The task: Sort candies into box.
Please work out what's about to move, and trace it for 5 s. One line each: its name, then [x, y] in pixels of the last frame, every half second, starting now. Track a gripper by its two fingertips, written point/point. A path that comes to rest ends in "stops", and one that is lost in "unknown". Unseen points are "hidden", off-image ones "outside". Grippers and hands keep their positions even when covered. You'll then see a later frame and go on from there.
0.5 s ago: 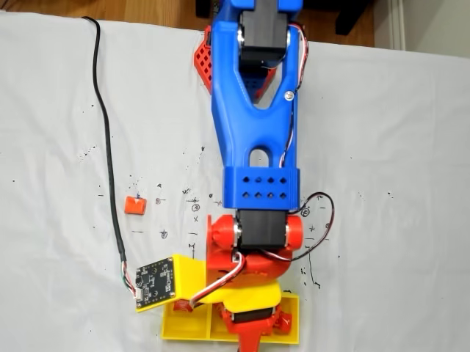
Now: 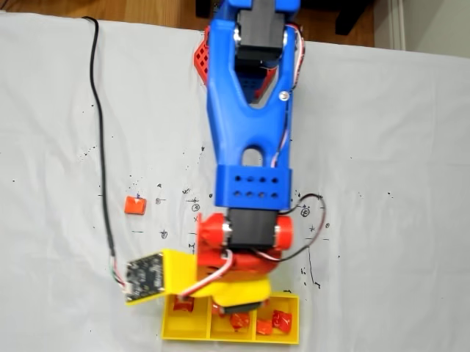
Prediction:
gripper: [257, 326]/[255, 326] [191, 274]/[191, 274] [147, 221]/[141, 222] [135, 215]/[94, 223] [141, 223]/[90, 234] [147, 227]/[96, 238] [148, 222]/[99, 234] [147, 226]/[132, 229] [148, 220]/[135, 222] [151, 259]/[135, 258] [189, 295]/[173, 294]

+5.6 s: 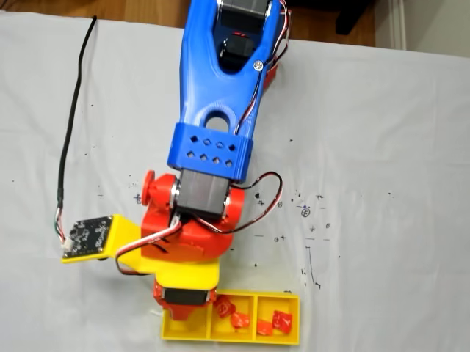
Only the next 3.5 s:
gripper: [204, 327]/[188, 326] [207, 339]/[192, 339] [217, 336]/[166, 341] [217, 335]/[189, 338] [241, 272]/[241, 272] [257, 209]/[257, 209] [252, 189]/[252, 189] [248, 190]/[248, 190]

